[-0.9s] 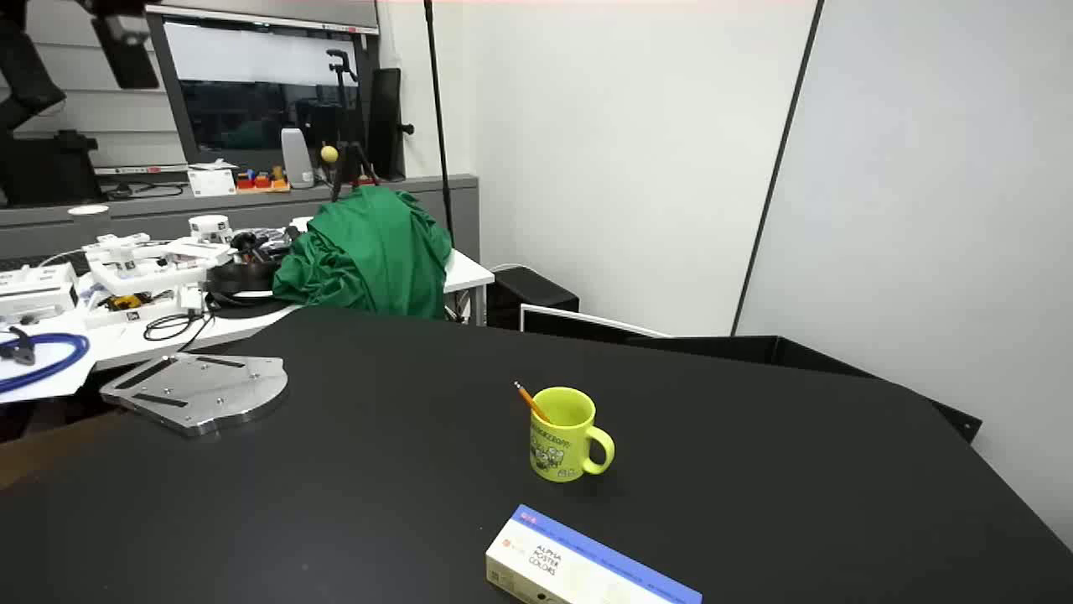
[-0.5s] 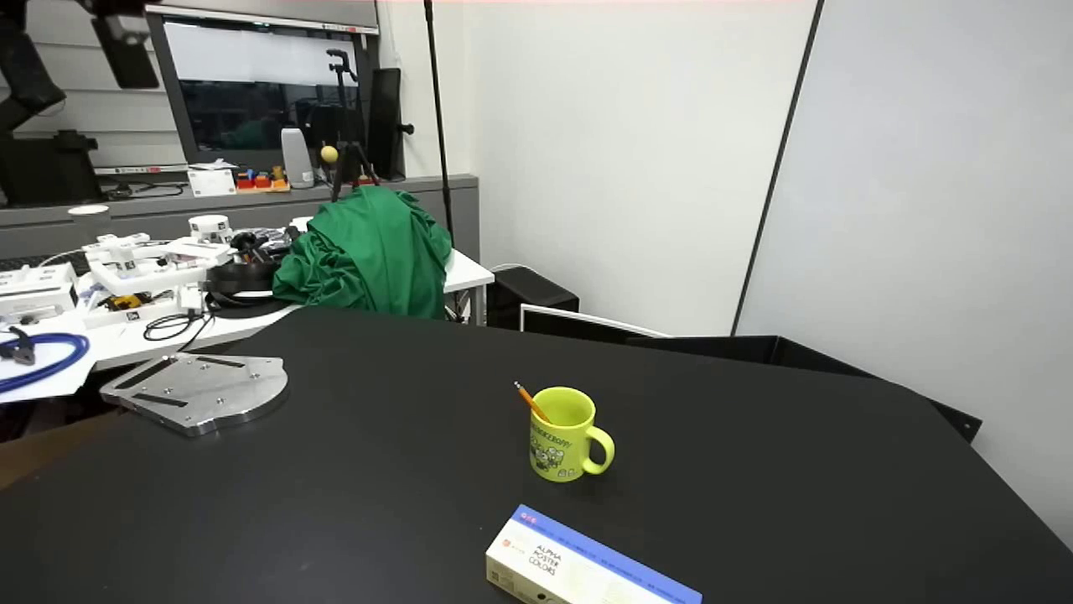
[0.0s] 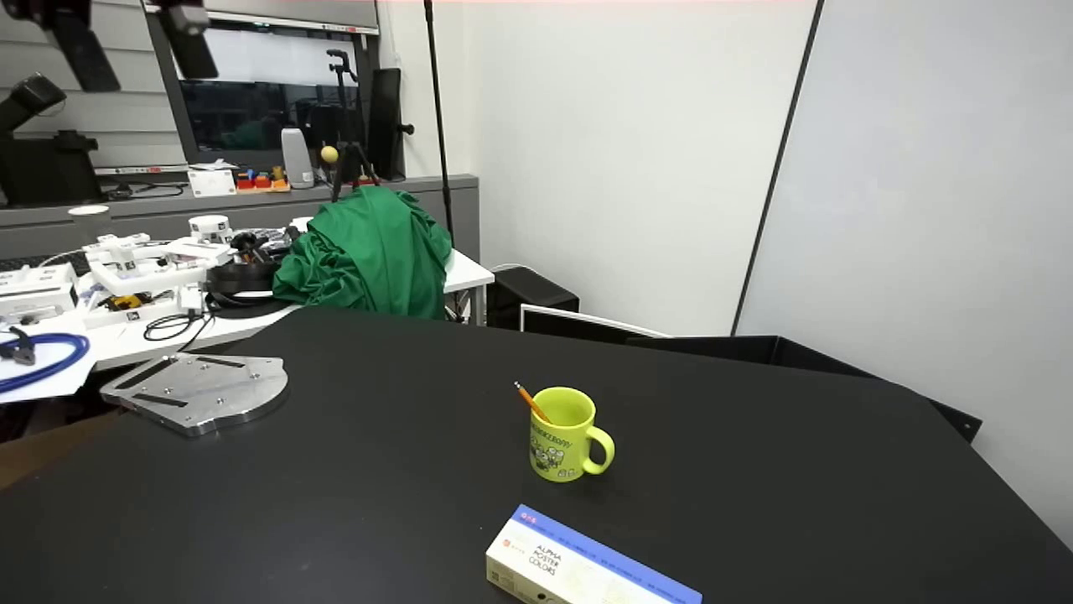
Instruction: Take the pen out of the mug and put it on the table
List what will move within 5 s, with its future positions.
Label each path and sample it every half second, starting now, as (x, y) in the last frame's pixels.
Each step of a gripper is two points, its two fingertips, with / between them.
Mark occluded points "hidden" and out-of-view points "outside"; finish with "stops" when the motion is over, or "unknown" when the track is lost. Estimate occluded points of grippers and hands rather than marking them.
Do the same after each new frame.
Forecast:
gripper: (200, 72)/(109, 84) (399, 74)/(317, 88) (506, 122)/(434, 127) (515, 170)/(457, 163) (507, 230)/(467, 206) (513, 280)/(481, 249) (517, 339)/(489, 303) (522, 404)/(496, 358) (536, 421)/(510, 372) (534, 418)/(510, 370) (512, 397)/(501, 354)

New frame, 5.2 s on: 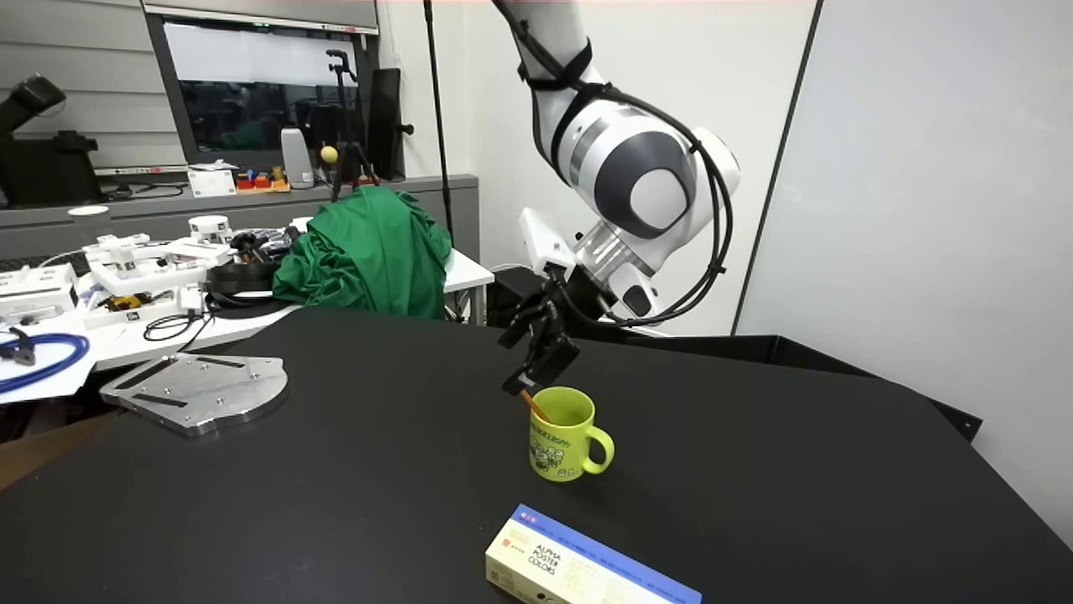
orange pen: (543, 416) (543, 416) (543, 416) (543, 413) (543, 411) (532, 396) (513, 373) (494, 351) (466, 378) (437, 410) (433, 422)
lime green mug: (568, 435) (568, 435) (568, 435) (568, 435) (568, 435) (563, 430) (555, 421) (547, 413) stops
gripper: (510, 390)/(505, 348) (516, 382)/(524, 346) (521, 394)/(531, 361) (523, 403)/(533, 373) (518, 402)/(522, 389) (508, 392)/(509, 389) (487, 365)/(488, 361) (460, 331)/(461, 328) (409, 342)/(409, 339) (400, 417)/(398, 414) (405, 441)/(402, 438)

